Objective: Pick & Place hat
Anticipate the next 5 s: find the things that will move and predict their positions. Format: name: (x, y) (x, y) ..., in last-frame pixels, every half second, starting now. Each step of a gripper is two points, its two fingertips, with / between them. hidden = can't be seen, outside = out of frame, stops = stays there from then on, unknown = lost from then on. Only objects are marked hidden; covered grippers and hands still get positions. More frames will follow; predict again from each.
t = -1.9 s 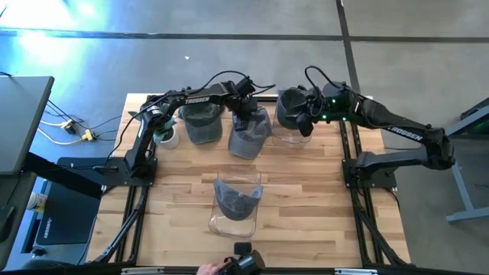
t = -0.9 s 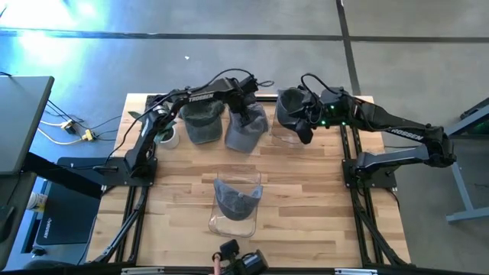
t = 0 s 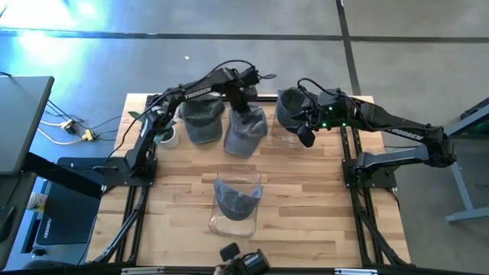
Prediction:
blue-gray baseball cap: (245, 131) (246, 131) (245, 129) (245, 127) (253, 132) (272, 145) (281, 162) (304, 187) (316, 194) (314, 198) (313, 191)
robot's left gripper: (243, 114)/(245, 117) (229, 111)/(238, 119) (238, 119)/(240, 121) (241, 110)/(241, 110) (251, 118)/(251, 118) (275, 141)/(275, 141) (281, 144)/(281, 144) (282, 160)/(280, 163) (307, 162)/(298, 176) (302, 194)/(283, 201) (309, 180)/(295, 189)
robot's right gripper: (286, 129)/(291, 119) (287, 130)/(291, 120) (287, 130)/(291, 120) (288, 126)/(294, 116) (291, 136)/(295, 123) (295, 150)/(296, 137) (292, 164)/(290, 158) (330, 183)/(330, 182) (333, 185)/(333, 185) (339, 185)/(338, 185) (341, 188)/(341, 187)

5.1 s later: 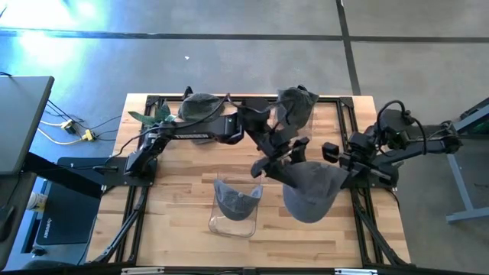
blue-gray baseball cap: (313, 190) (313, 193) (298, 194) (301, 191) (311, 188) (312, 188) (304, 190) (297, 191) (289, 186) (270, 175) (255, 169)
robot's left gripper: (312, 179)/(298, 189) (306, 181)/(303, 183) (303, 182)/(303, 182) (299, 182)/(299, 182) (299, 182)/(299, 182) (300, 182)/(300, 182) (300, 181)/(300, 181) (299, 180)/(299, 180) (293, 178)/(293, 178) (272, 167)/(272, 167) (249, 156)/(249, 156)
robot's right gripper: (341, 188)/(340, 187) (349, 192)/(348, 191) (335, 187)/(324, 181) (333, 195)/(330, 194) (344, 197)/(325, 187) (333, 194)/(319, 184) (333, 201)/(320, 192) (335, 197)/(324, 191) (324, 193)/(323, 192) (287, 175)/(286, 174) (263, 160)/(262, 160)

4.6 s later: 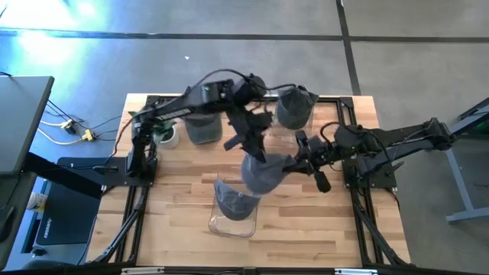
blue-gray baseball cap: (265, 173) (253, 168) (243, 168) (240, 175) (238, 187) (238, 196) stops
robot's left gripper: (266, 163)/(266, 163) (245, 155)/(245, 155) (237, 165)/(237, 165) (229, 175)/(229, 175) (222, 183)/(222, 183) (225, 183)/(225, 183) (229, 182)/(225, 186) (229, 177)/(225, 182) (227, 170)/(224, 174) (221, 153)/(218, 160) (212, 159)/(212, 166)
robot's right gripper: (283, 170)/(283, 170) (258, 161)/(258, 161) (250, 166)/(249, 166) (249, 173)/(249, 173) (247, 181)/(247, 179) (252, 190)/(252, 184) (250, 182)/(250, 176) (252, 170)/(255, 167) (247, 184)/(247, 184) (244, 180)/(244, 180) (249, 201)/(249, 201)

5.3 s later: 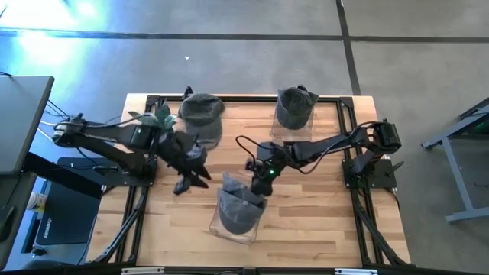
blue-gray baseball cap: (241, 202) (241, 203) (243, 210) (244, 219) (244, 227) (243, 231) (243, 233) (245, 233) (245, 230) (246, 228) (245, 225)
folded blue-gray baseball cap: (241, 212) (241, 213) (242, 217) (243, 224) (244, 230) (243, 234) (243, 235) (243, 233) (244, 231) (244, 229) (244, 226)
robot's left gripper: (210, 180)/(208, 187) (213, 223)/(214, 232) (224, 217)/(227, 225) (223, 212)/(226, 220) (234, 184)/(237, 188) (239, 226)/(239, 228) (239, 236)/(239, 238) (240, 226)/(240, 229) (241, 233)/(241, 235) (244, 228)/(244, 230) (251, 212)/(251, 214)
robot's right gripper: (246, 201)/(246, 201) (249, 208)/(249, 208) (253, 222)/(253, 222) (252, 227)/(252, 227) (252, 235)/(252, 235) (259, 244)/(259, 244) (252, 231)/(252, 231) (261, 245)/(261, 245) (261, 245)/(261, 245) (269, 229)/(269, 229) (273, 211)/(273, 211)

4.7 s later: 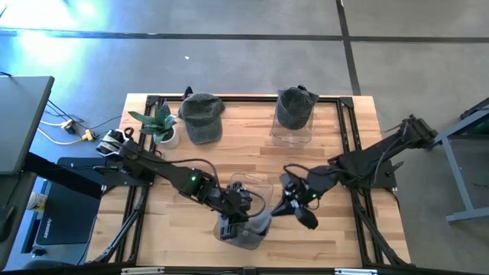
blue-gray baseball cap: (246, 227) (245, 223) (244, 220) (244, 219) (244, 218) (244, 216) (243, 216) (243, 216) (243, 216) (239, 214) (238, 213)
folded blue-gray baseball cap: (244, 228) (244, 225) (244, 222) (244, 222) (244, 221) (243, 221) (243, 221) (242, 221) (242, 221) (238, 218) (237, 217)
robot's left gripper: (248, 219)/(248, 221) (253, 207)/(253, 209) (255, 204)/(255, 206) (253, 192)/(254, 194) (213, 200)/(213, 202) (200, 223)/(201, 224) (211, 226)/(212, 227) (207, 230)/(208, 231) (206, 229)/(207, 230) (210, 222)/(211, 223) (204, 227)/(205, 229)
robot's right gripper: (273, 217)/(273, 217) (274, 212)/(274, 211) (274, 212)/(274, 211) (274, 211)/(274, 211) (295, 197)/(295, 197) (282, 202)/(282, 202) (269, 186)/(269, 186) (280, 199)/(280, 199) (267, 211)/(267, 211) (259, 195)/(259, 195) (271, 197)/(271, 197)

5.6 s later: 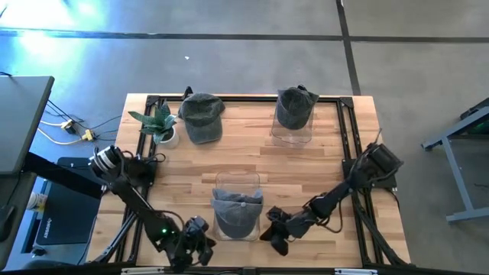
blue-gray baseball cap: (238, 213) (236, 202) (237, 198) (237, 197) (239, 199) (240, 200) (244, 198) (240, 200) stops
folded blue-gray baseball cap: (237, 217) (235, 207) (236, 203) (236, 202) (239, 203) (240, 204) (244, 203) (240, 205) stops
clear plastic bin: (237, 206) (237, 196) (236, 191) (236, 190) (239, 191) (240, 192) (242, 192) (239, 194) stops
robot's left gripper: (213, 244)/(214, 246) (222, 233)/(223, 234) (224, 236)/(225, 237) (199, 220)/(199, 221) (218, 215)/(218, 215) (208, 196)/(208, 196) (221, 186)/(221, 186) (204, 189)/(204, 189) (203, 163)/(203, 163) (210, 102)/(211, 103) (198, 99)/(207, 109)
robot's right gripper: (261, 239)/(261, 239) (253, 230)/(253, 230) (256, 219)/(256, 219) (264, 212)/(264, 212) (266, 216)/(266, 216) (266, 214)/(266, 214) (264, 217)/(264, 217) (276, 210)/(276, 210) (282, 182)/(282, 182) (272, 142)/(272, 142) (273, 131)/(273, 131)

